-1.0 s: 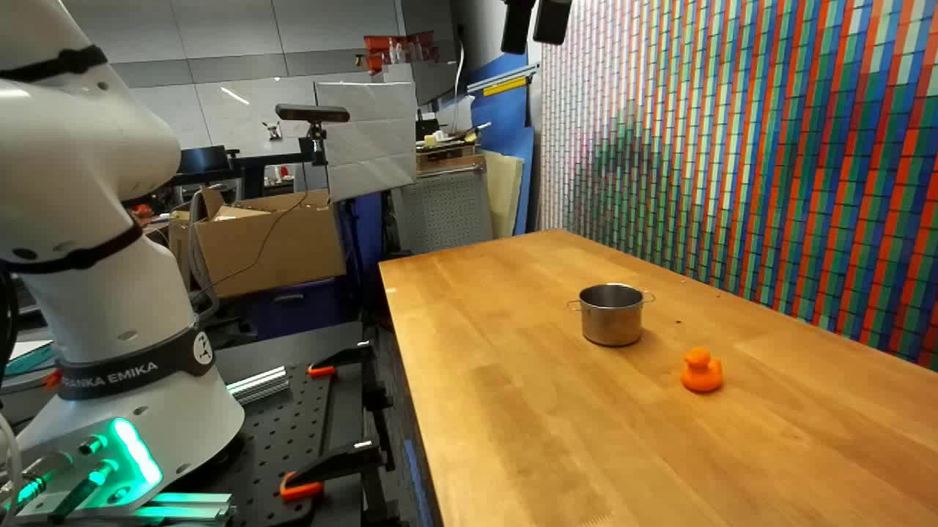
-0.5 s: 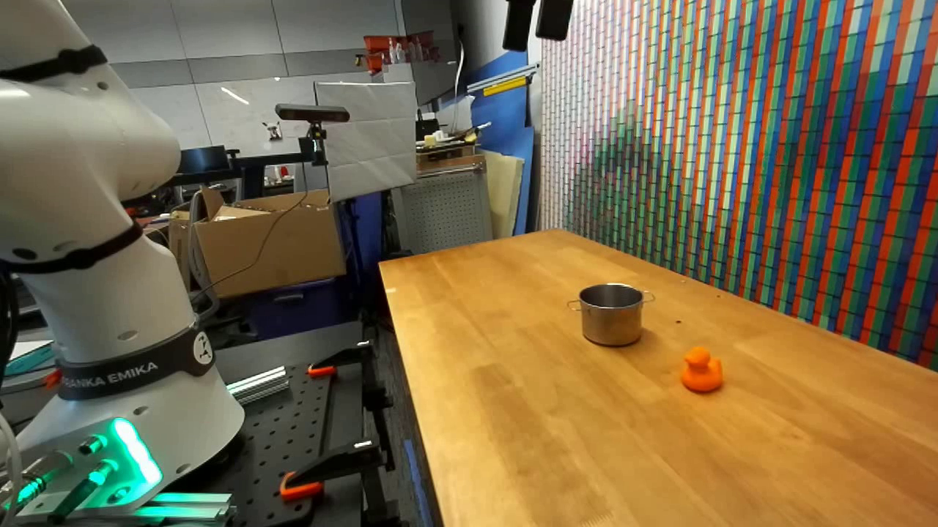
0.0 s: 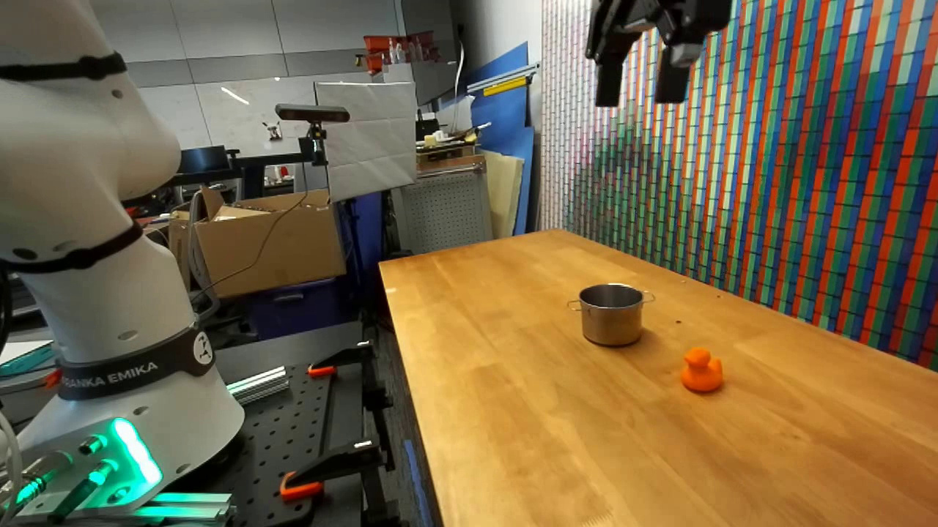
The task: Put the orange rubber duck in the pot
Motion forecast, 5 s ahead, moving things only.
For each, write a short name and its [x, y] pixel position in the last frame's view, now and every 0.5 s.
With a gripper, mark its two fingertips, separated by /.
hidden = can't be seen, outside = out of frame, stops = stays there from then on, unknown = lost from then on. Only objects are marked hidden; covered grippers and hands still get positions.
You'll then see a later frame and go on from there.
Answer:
orange rubber duck: [702, 372] [702, 372] [702, 372] [700, 369] [697, 367] [697, 362] [693, 330] [649, 250] [611, 252] [604, 270] hidden
gripper: [671, 104]/[610, 109] [726, 226]/[659, 211] [716, 312]/[652, 287] [732, 364]/[667, 336] [717, 378]/[663, 351] [705, 376]/[680, 364] [705, 345]/[680, 334] [658, 260]/[637, 250] [615, 263]/[598, 253] [608, 276]/[591, 266] [640, 270]/[600, 249]

